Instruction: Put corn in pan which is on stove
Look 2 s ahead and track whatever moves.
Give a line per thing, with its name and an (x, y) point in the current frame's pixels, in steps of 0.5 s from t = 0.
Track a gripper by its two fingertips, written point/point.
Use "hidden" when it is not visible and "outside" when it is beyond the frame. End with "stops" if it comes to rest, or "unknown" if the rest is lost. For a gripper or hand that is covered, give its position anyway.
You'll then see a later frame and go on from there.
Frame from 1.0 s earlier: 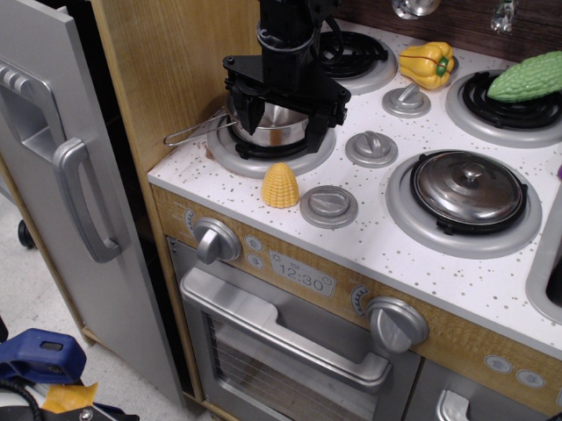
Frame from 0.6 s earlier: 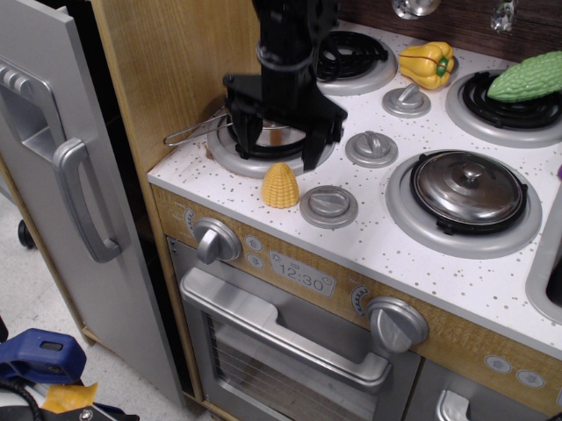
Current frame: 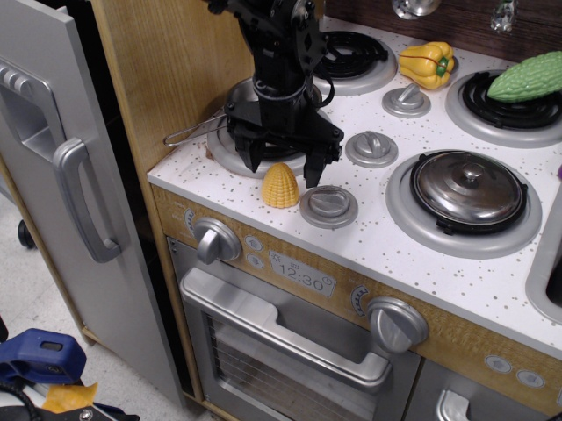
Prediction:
yellow toy corn: (280, 186) (276, 168) (271, 149) (268, 128) (266, 105)
black robot gripper: (253, 172)/(312, 187) (250, 161)/(303, 175) (248, 151)/(294, 163) (244, 117)/(286, 133) (241, 68)/(278, 90)

